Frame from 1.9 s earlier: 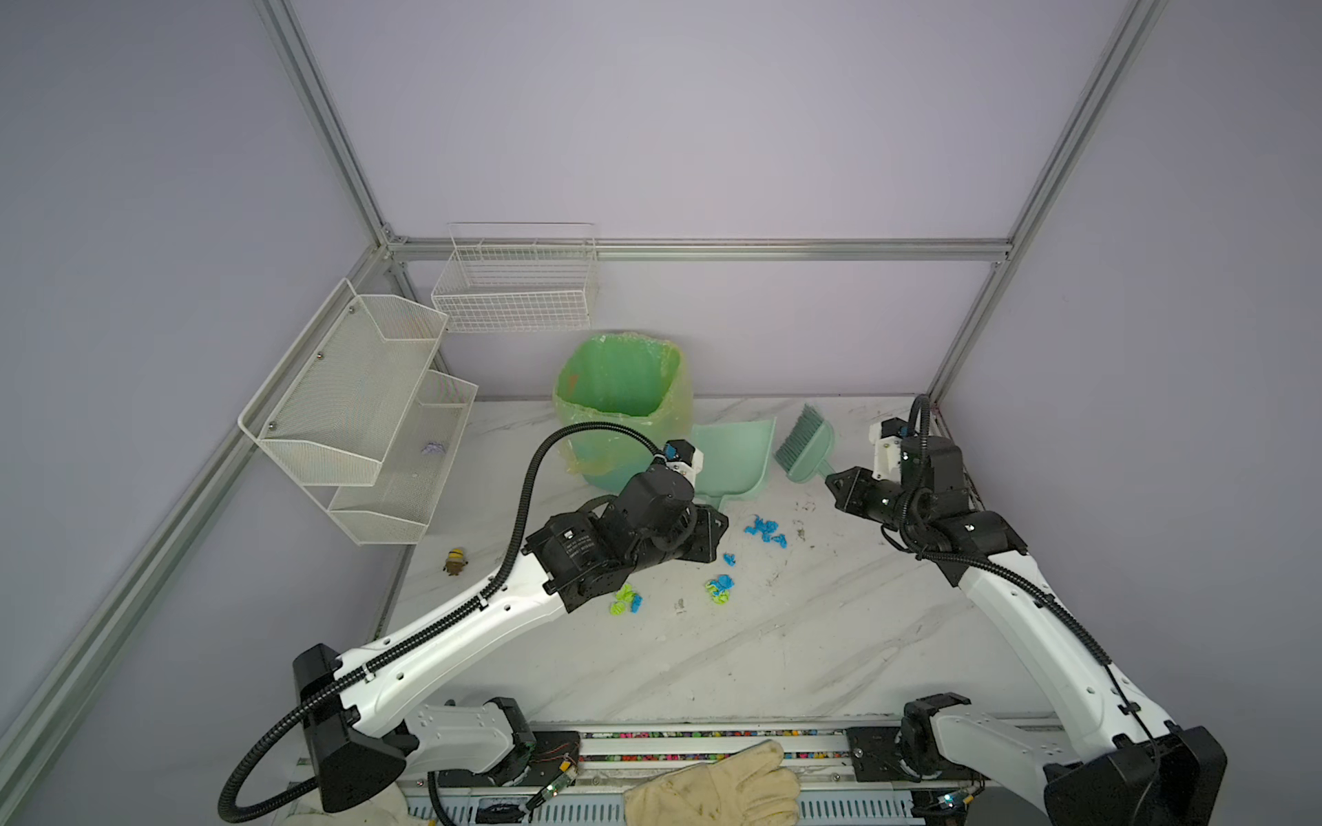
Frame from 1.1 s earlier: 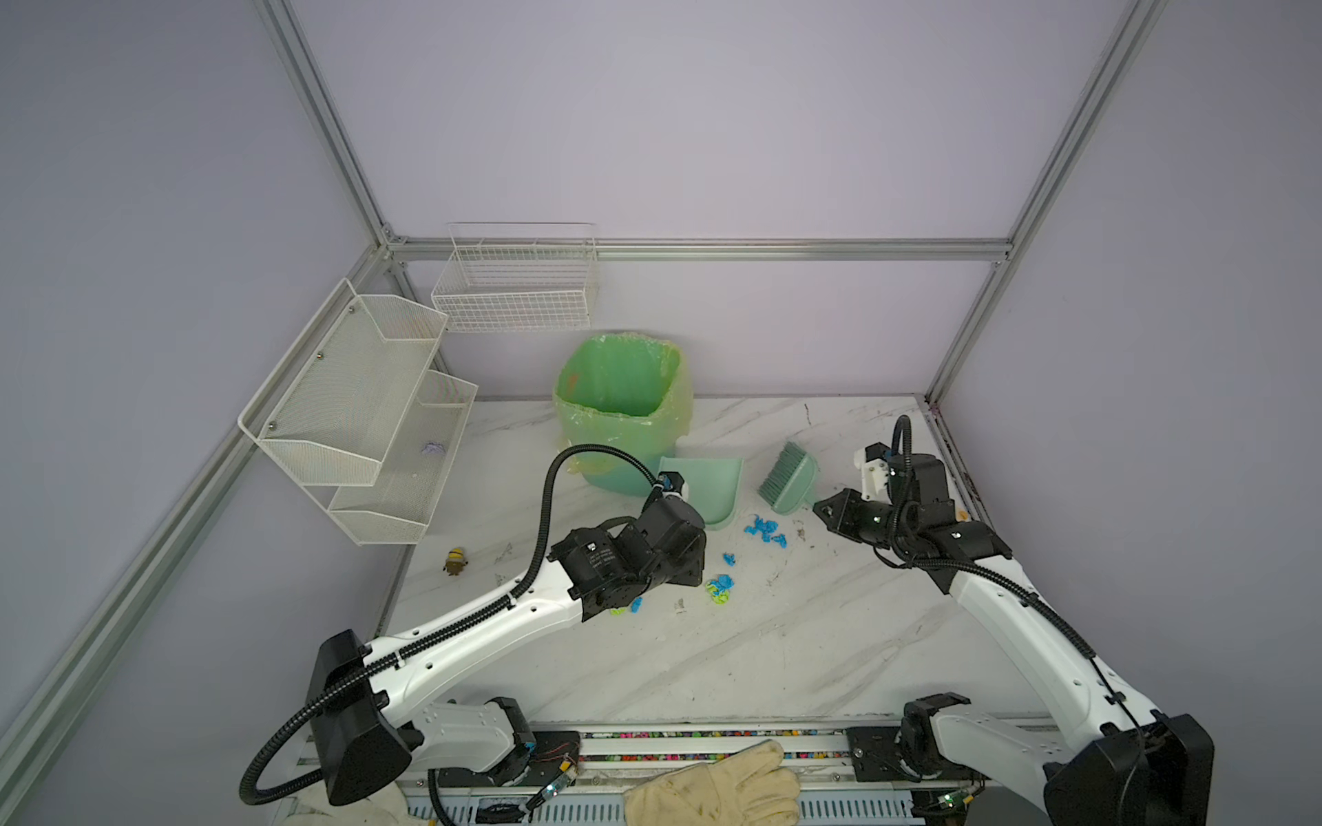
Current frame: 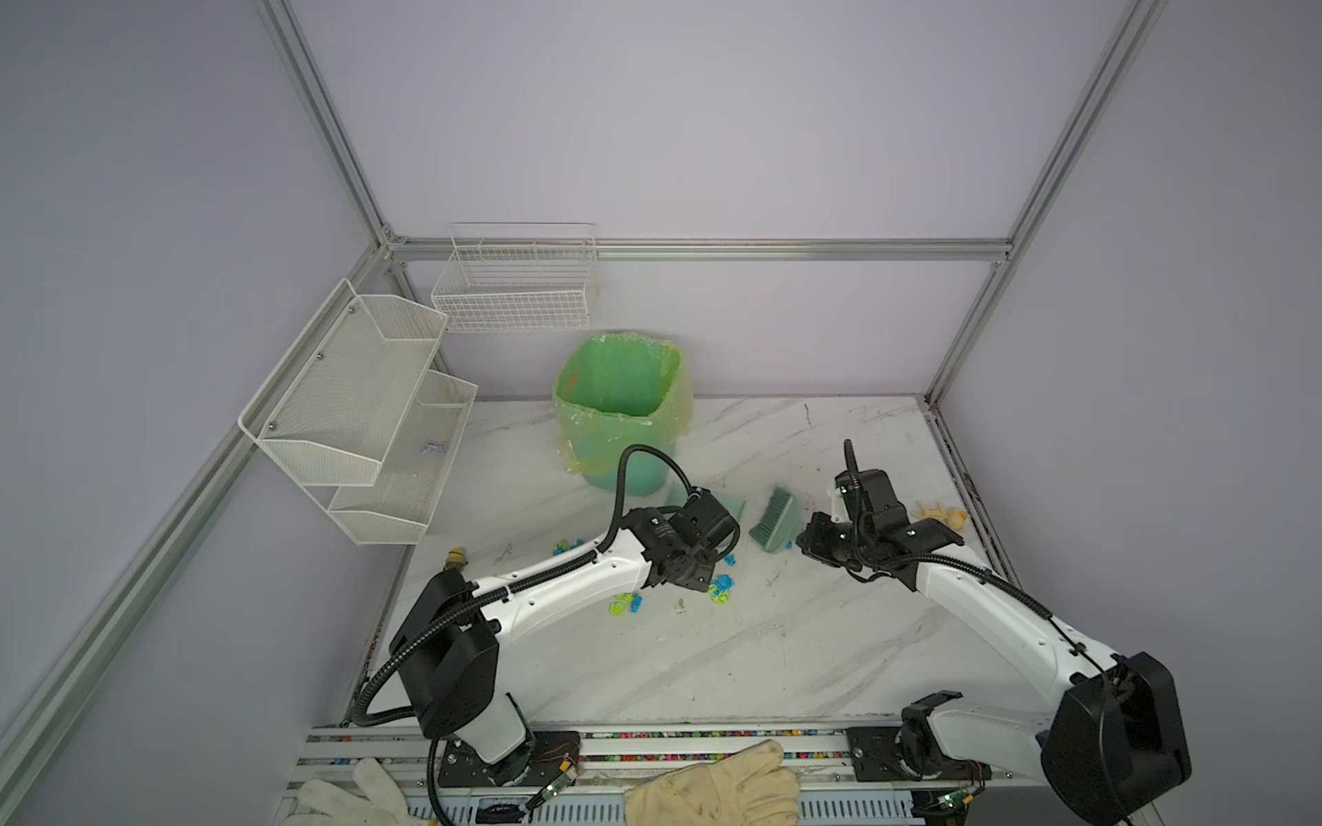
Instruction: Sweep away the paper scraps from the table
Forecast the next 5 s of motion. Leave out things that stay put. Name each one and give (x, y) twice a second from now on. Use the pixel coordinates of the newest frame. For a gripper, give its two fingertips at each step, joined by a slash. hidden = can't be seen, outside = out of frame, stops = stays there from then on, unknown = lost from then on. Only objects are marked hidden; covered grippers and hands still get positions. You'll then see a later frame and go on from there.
green dustpan: (704, 522) (737, 527) (767, 555) (781, 570) stops
green hand brush: (781, 522) (817, 498) (843, 474) (856, 479) (859, 479) (844, 496) (824, 509) (817, 524) (841, 506) (846, 520) (810, 529)
blue paper scraps: (793, 541) (818, 544) (824, 545) (824, 545) (824, 545) (824, 545) (824, 545) (811, 567) (818, 562) (815, 564) (801, 575)
robot's left gripper: (682, 563)/(694, 567) (711, 560)/(723, 564) (738, 588)/(750, 594) (749, 609)/(760, 616) (752, 620)/(763, 627) (759, 615)/(770, 622) stops
robot's right gripper: (800, 540)/(804, 542) (837, 537)/(842, 540) (856, 495)/(862, 497) (865, 496)/(871, 498) (865, 504)/(871, 505) (851, 514)/(857, 514) (833, 525)/(839, 525) (828, 547)/(834, 547) (862, 522)/(868, 523) (853, 546)/(859, 547) (823, 556)/(829, 556)

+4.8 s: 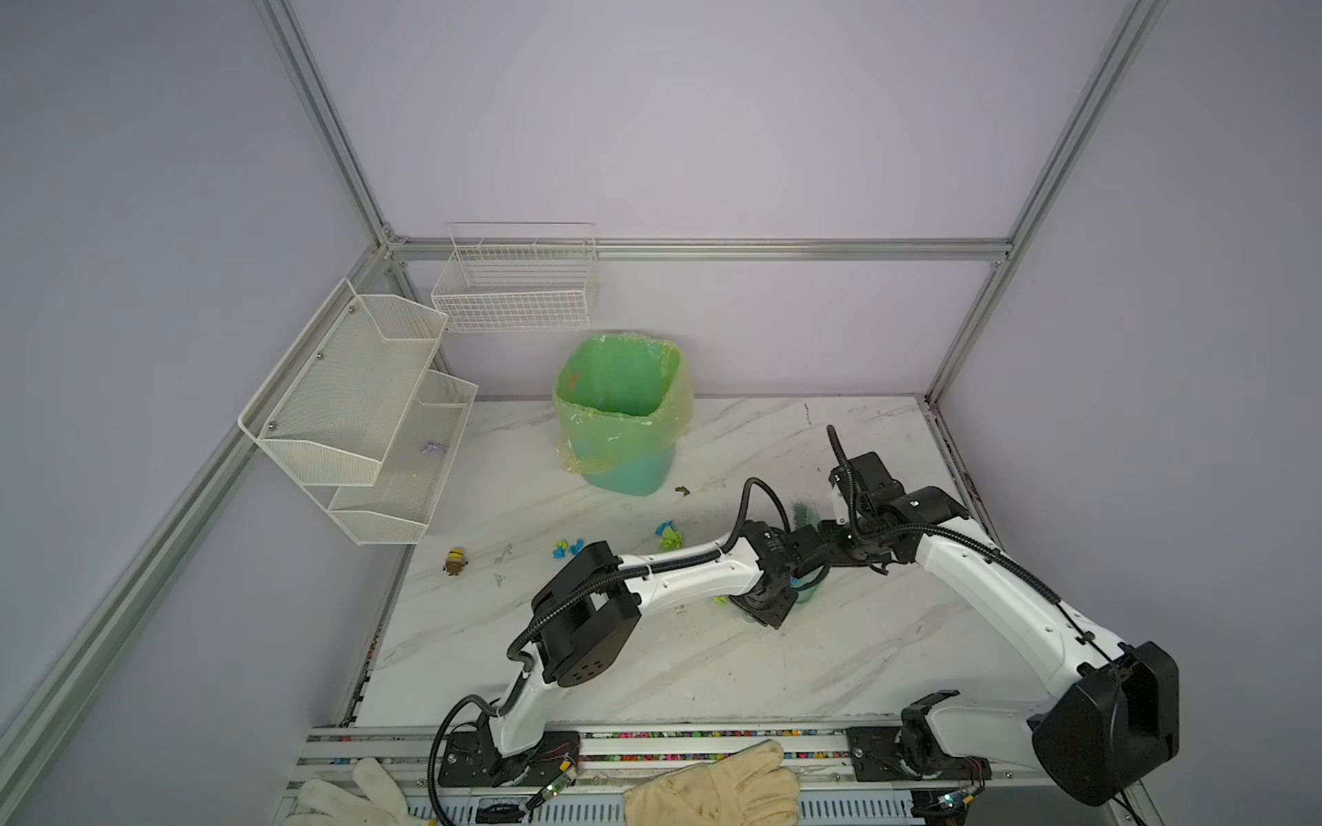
green hand brush: (810, 531) (811, 525) (804, 506) (798, 499) (802, 509) (810, 508) (812, 504) (793, 514) (789, 524) (801, 492) (786, 495)
robot's right gripper: (823, 553)/(829, 553) (826, 550)/(832, 550) (828, 534)/(833, 534) (805, 515)/(810, 516) (815, 534)/(821, 535) (827, 536)/(832, 537) (824, 525)/(830, 525) (810, 533)/(815, 533) (807, 544)/(813, 544) (817, 513)/(823, 513) (796, 509)/(801, 509)

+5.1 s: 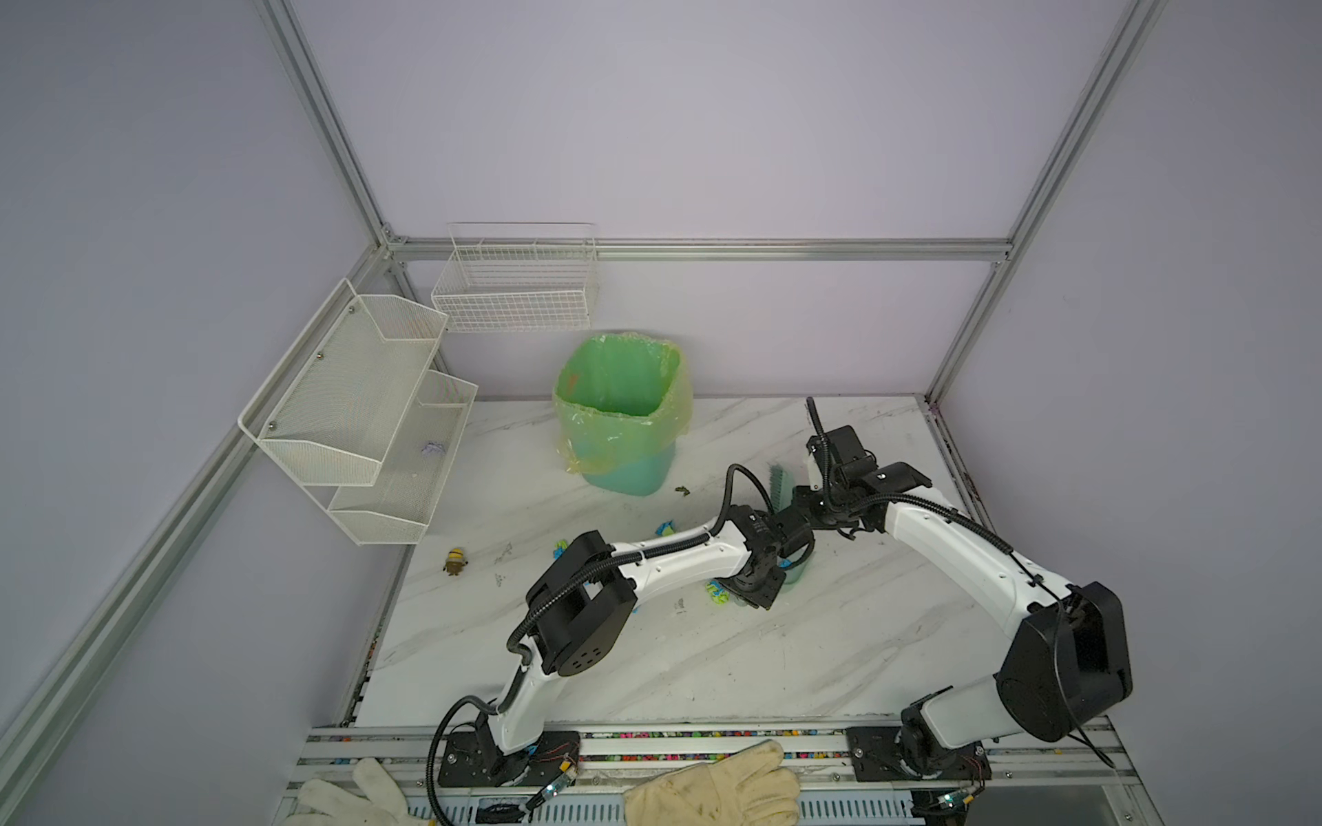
green dustpan: (775, 549) (775, 549) (775, 549) (773, 549) (771, 548) (768, 545) (768, 543) (773, 528) (777, 513) (777, 493) (760, 456)
green hand brush: (783, 496) (793, 508) (801, 504) (791, 497) (784, 507) (790, 519) (808, 500) (824, 471) (860, 439) stops
blue paper scraps: (783, 562) (783, 562) (783, 562) (783, 562) (782, 561) (781, 559) (781, 558) hidden hidden (785, 492) (757, 462)
robot's left gripper: (745, 590)/(756, 596) (743, 590)/(754, 597) (745, 589)/(756, 595) (742, 589)/(753, 596) (738, 591)/(749, 598) (739, 585)/(749, 592) (739, 584)/(750, 590) (746, 566)/(758, 572) (746, 553)/(758, 559) (747, 539)/(760, 544) (741, 512)/(755, 515)
robot's right gripper: (796, 514)/(801, 514) (809, 532)/(815, 532) (819, 532)/(824, 533) (805, 517)/(810, 518) (800, 528)/(805, 528) (803, 551)/(808, 551) (823, 531)/(829, 531) (838, 495)/(844, 496) (871, 461)/(876, 464) (873, 468)/(879, 470) (871, 477)/(876, 479)

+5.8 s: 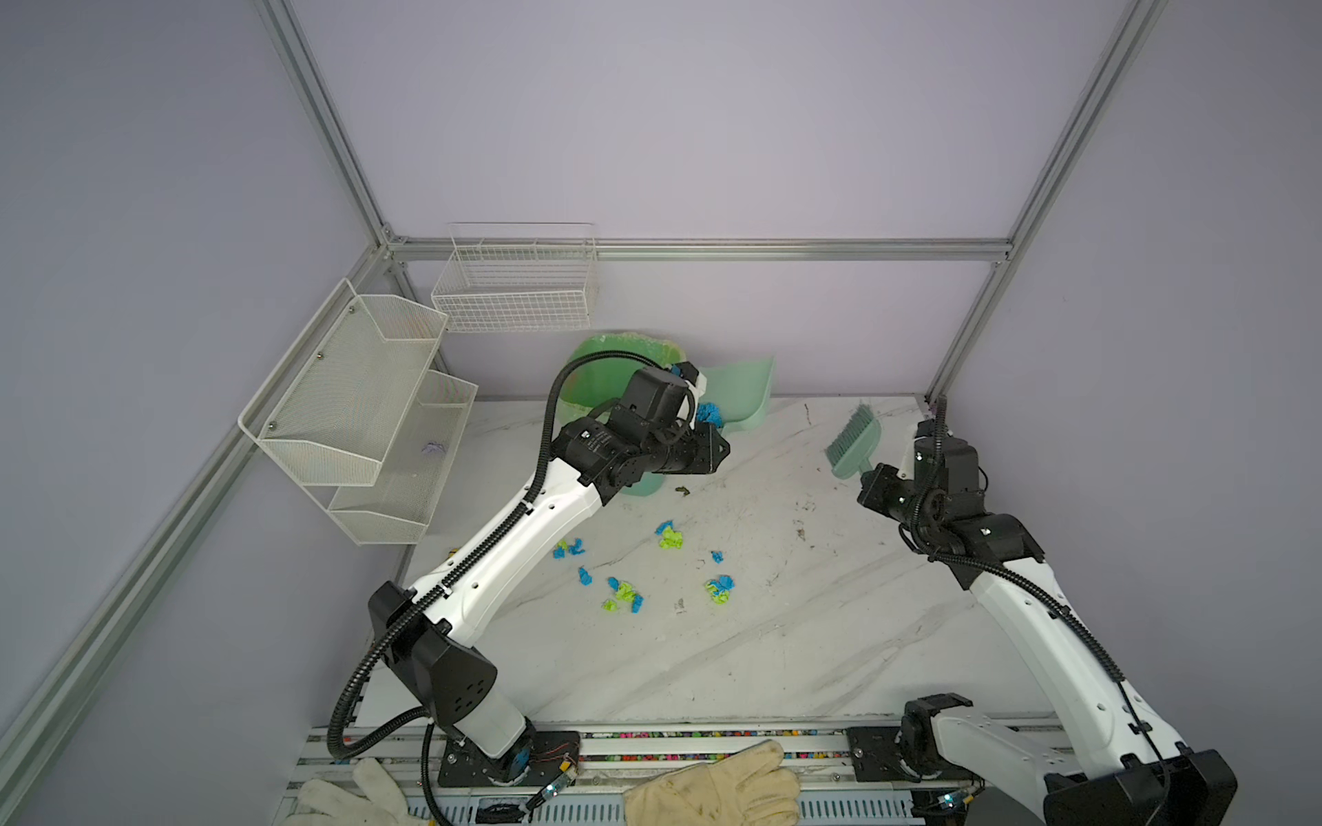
green dustpan: (731, 399) (680, 350) (646, 361) (635, 362) (631, 359) (634, 367) (650, 401) (666, 456) (654, 521) (639, 537) (636, 539)
green hand brush: (855, 446) (852, 444) (848, 444) (847, 444) (847, 444) (838, 443) (814, 443) (782, 454) (746, 507) (719, 548) (721, 569)
blue paper scraps: (711, 415) (666, 374) (632, 390) hidden hidden hidden hidden hidden hidden hidden hidden
robot's left gripper: (716, 449)/(728, 449) (684, 404)/(695, 400) (647, 414)/(653, 406) (641, 407)/(640, 398) (644, 406)/(639, 396) (643, 408)/(639, 398) (651, 448)/(656, 442) (661, 513)/(671, 511) (639, 579)/(652, 579) (622, 592)/(634, 592) (619, 591)/(632, 591)
robot's right gripper: (865, 477)/(870, 479) (861, 475)/(867, 478) (859, 475)/(864, 477) (859, 475)/(864, 477) (859, 476)/(864, 479) (857, 476)/(862, 479) (837, 478)/(841, 480) (802, 483)/(807, 484) (771, 530)/(776, 531) (744, 565)/(750, 565) (742, 584)/(748, 584)

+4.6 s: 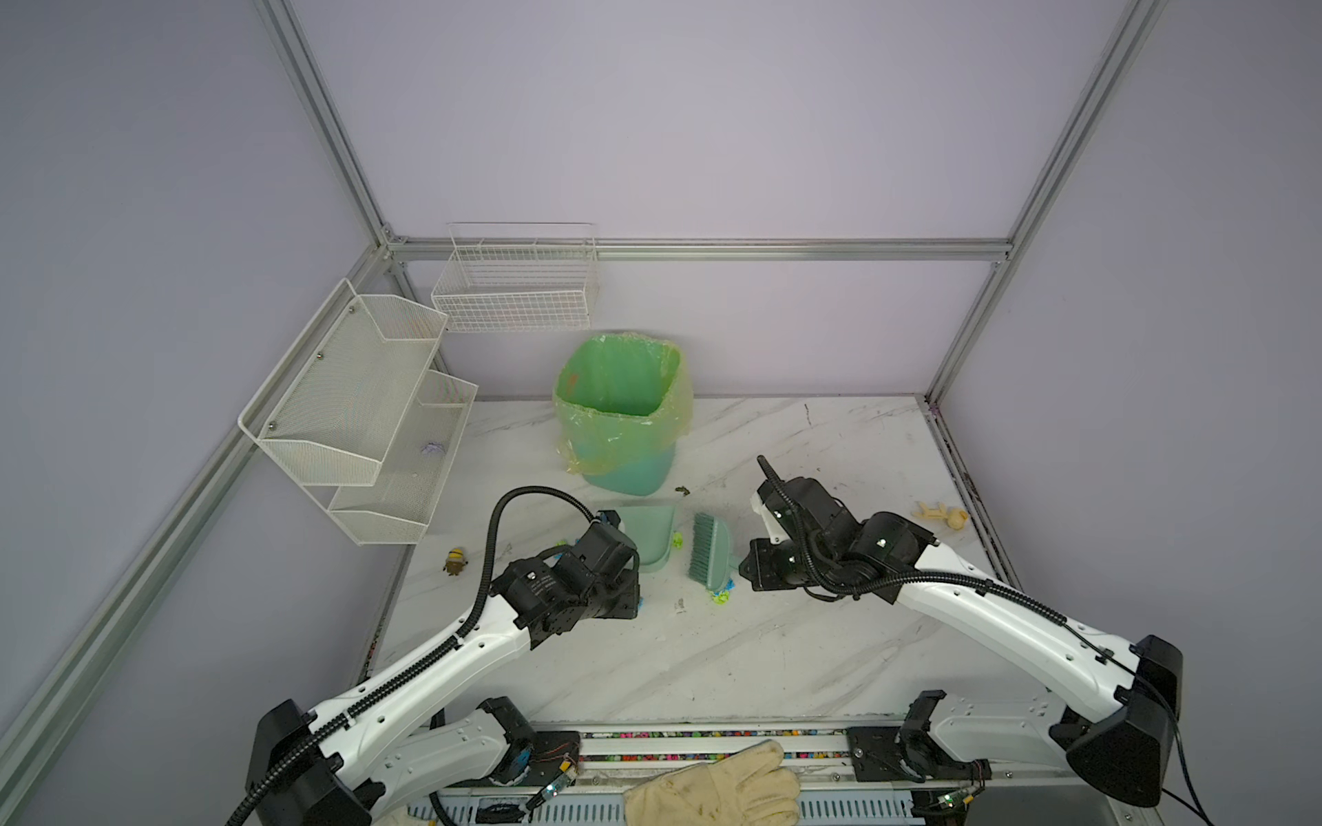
green dustpan: (636, 539) (636, 539) (656, 549) (669, 556) (678, 562) (681, 564) (702, 577) (726, 590) (738, 594) (743, 589) (748, 582)
green hand brush: (715, 555) (723, 572) (733, 561) (743, 537) (750, 517) (748, 525) (773, 504) (804, 491) (799, 504) (792, 507) (787, 510)
blue and green paper scraps: (721, 586) hidden hidden hidden (775, 549) stops
robot's left gripper: (620, 591)/(633, 591) (620, 591)/(633, 592) (636, 599)/(648, 600) (655, 605)/(667, 606) (655, 605)/(667, 607) (657, 607)/(669, 610) (675, 618)/(687, 621) (693, 630)/(705, 635) (702, 634)/(714, 639) (709, 632)/(721, 637) (711, 620)/(723, 626)
robot's right gripper: (741, 571)/(747, 571) (742, 587)/(747, 587) (745, 584)/(751, 584) (783, 544)/(789, 544) (766, 526)/(772, 526) (765, 538)/(771, 538) (789, 513)/(795, 514) (819, 508)/(825, 507) (809, 519)/(814, 517) (803, 525)/(808, 523) (796, 523)/(802, 521)

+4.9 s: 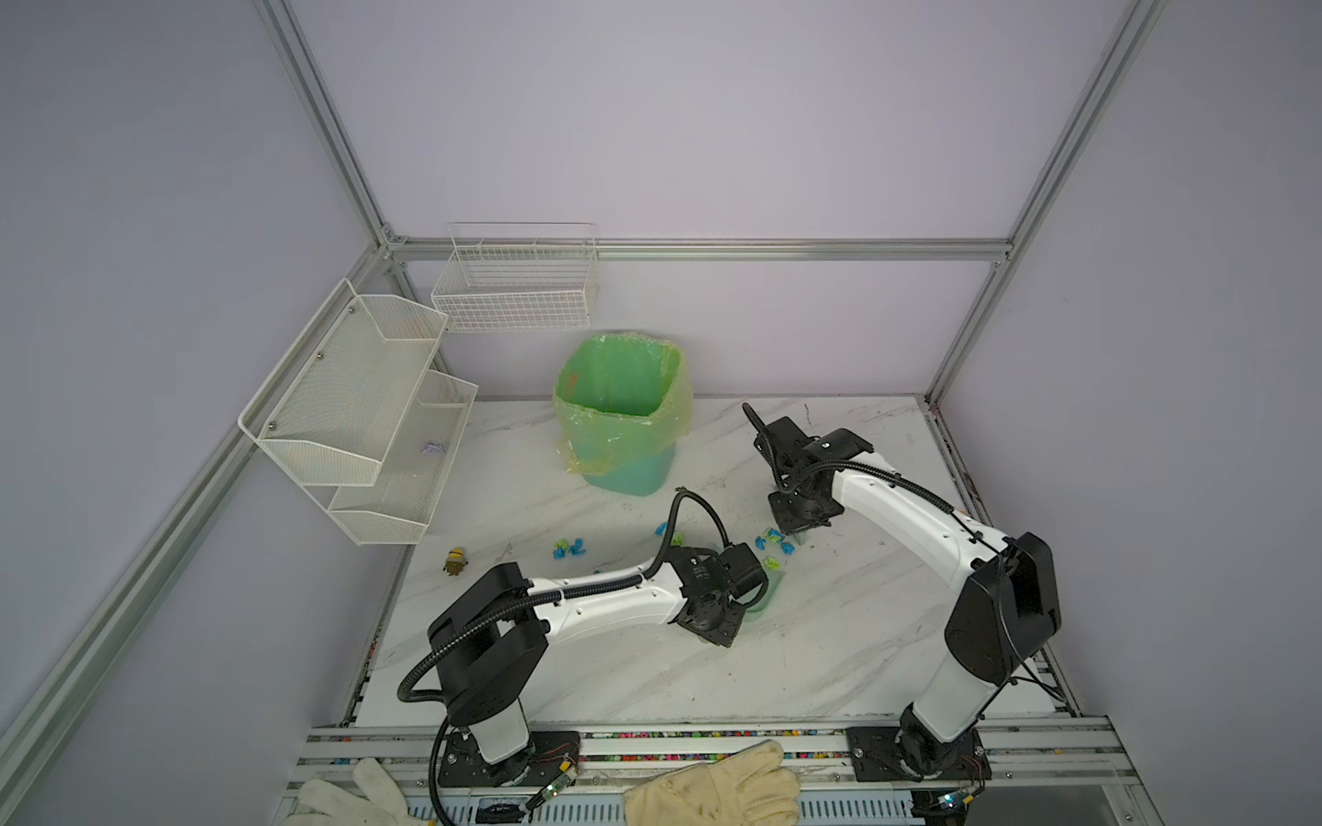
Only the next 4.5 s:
green dustpan: (748, 584) (747, 580) (746, 578) (743, 577) (740, 574) (740, 573) (738, 568) (735, 563) (735, 561) (738, 552)
green hand brush: (787, 510) (780, 515) (768, 526) (755, 543) (757, 542) (767, 525) (774, 530) (784, 544) (799, 540) (807, 520)
blue and green paper scraps: (775, 549) (771, 550) (764, 561) (755, 581) (750, 589) (751, 587) (753, 584) (754, 580) stops
robot's left gripper: (710, 622)/(721, 628) (706, 621)/(718, 627) (711, 618)/(721, 625) (708, 613)/(719, 620) (706, 611)/(717, 618) (706, 611)/(717, 618) (707, 606)/(718, 613) (706, 601)/(717, 607) stops
robot's right gripper: (797, 522)/(803, 520) (791, 526)/(797, 524) (779, 534)/(785, 532) (781, 563)/(786, 561) (780, 562)/(785, 560) (797, 539)/(803, 538) (785, 557)/(790, 556) (807, 568)/(813, 567) (821, 568)/(827, 567) (828, 548)/(834, 547)

